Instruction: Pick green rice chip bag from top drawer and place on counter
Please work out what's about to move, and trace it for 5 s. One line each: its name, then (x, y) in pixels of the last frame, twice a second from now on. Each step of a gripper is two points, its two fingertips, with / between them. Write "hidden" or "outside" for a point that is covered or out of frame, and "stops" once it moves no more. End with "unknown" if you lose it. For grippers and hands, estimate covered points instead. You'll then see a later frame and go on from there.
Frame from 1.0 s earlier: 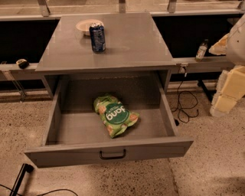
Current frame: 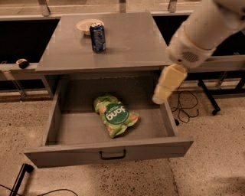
robot gripper with tan fingers: (157, 101)/(168, 52) (139, 106)/(154, 65) (129, 105)/(145, 68) (118, 117)/(135, 85) (105, 127)/(123, 96) (100, 128)/(121, 99) (100, 127)/(119, 105) (102, 126)/(116, 110) (105, 122)/(114, 113) (106, 120)/(114, 113) (107, 118)/(114, 112)

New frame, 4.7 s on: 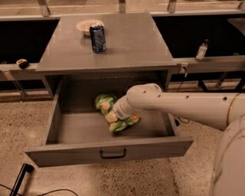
green rice chip bag: (116, 113) (116, 112) (116, 107) (116, 101) (119, 92) (122, 74) (125, 52) (131, 32) (139, 30) (141, 34) (138, 39)
robot gripper with tan fingers: (107, 119)/(113, 113) (107, 117)/(114, 111) (108, 113)/(114, 107) (109, 108)/(115, 101) (113, 101)/(119, 93) (117, 84)/(122, 73) (120, 62)/(125, 50) (124, 40)/(129, 29) (130, 38)/(135, 27) (131, 41)/(138, 29) (134, 41)/(142, 26)

